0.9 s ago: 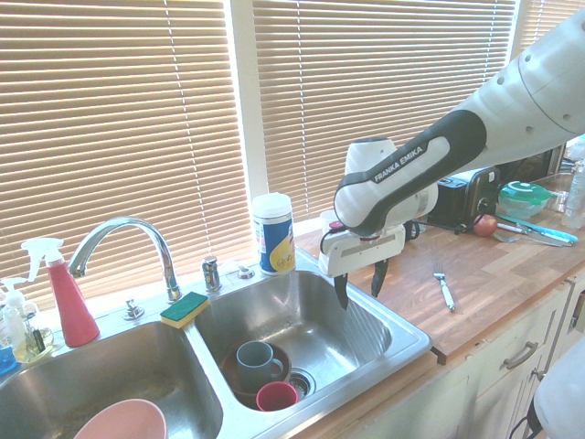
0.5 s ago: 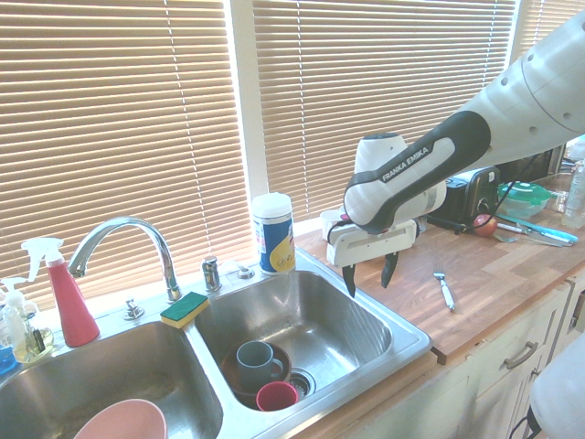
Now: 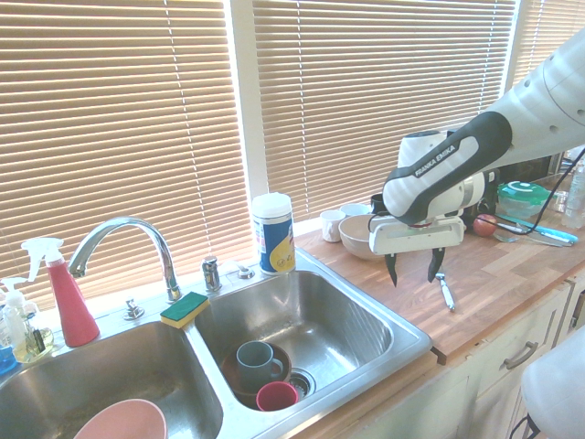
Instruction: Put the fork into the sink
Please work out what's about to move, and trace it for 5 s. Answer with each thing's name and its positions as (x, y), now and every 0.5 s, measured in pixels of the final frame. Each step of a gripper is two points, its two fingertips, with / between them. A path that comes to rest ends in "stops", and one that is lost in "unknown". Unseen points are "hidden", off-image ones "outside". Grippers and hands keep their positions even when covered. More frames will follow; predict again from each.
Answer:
silver fork: (443, 284) (443, 284) (443, 284) (442, 283) (439, 281) (429, 281) (411, 235) (363, 280) (310, 340) (301, 366) (304, 368)
robot gripper: (396, 286)/(430, 282) (428, 298)/(464, 297) (424, 301)/(457, 301) (425, 300)/(451, 302) (433, 298)/(443, 299) (431, 297)/(438, 297) (412, 249)/(420, 250) (365, 292)/(373, 291) (314, 350)/(321, 345) (301, 375)/(308, 370) (305, 377)/(311, 372)

